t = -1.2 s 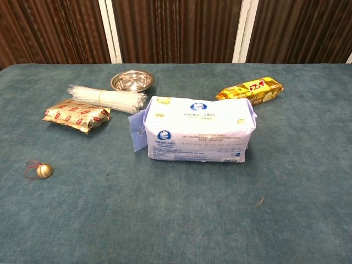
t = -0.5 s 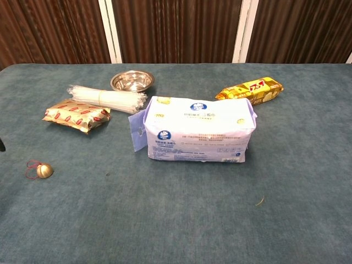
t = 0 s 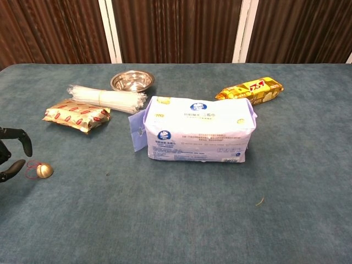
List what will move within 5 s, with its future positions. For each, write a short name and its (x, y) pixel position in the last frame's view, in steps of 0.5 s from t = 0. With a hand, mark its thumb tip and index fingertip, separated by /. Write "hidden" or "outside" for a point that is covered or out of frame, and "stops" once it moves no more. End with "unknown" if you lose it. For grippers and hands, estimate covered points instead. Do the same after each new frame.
small golden bell with red string: (44, 170) (44, 170) (44, 170) (44, 170) (44, 170) (44, 170) (44, 170) (40, 166) (27, 144) (32, 152) (34, 159)
black and white robot hand: (24, 161)/(30, 155) (33, 164)/(39, 157) (40, 167)/(45, 160) (41, 168)/(44, 162) (41, 168)/(42, 163) (41, 167)/(41, 163) (41, 167)/(40, 163) (36, 161)/(35, 158) (24, 139)/(23, 136) (28, 147)/(26, 144) (30, 154)/(29, 152)

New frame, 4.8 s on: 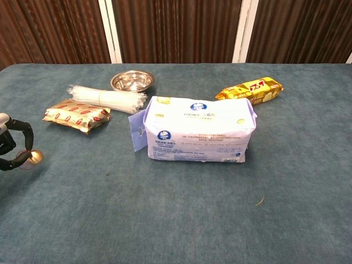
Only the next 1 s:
small golden bell with red string: (35, 157) (33, 162) (34, 165)
black and white robot hand: (30, 152)/(29, 150) (30, 157)/(30, 155) (26, 158)/(37, 128)

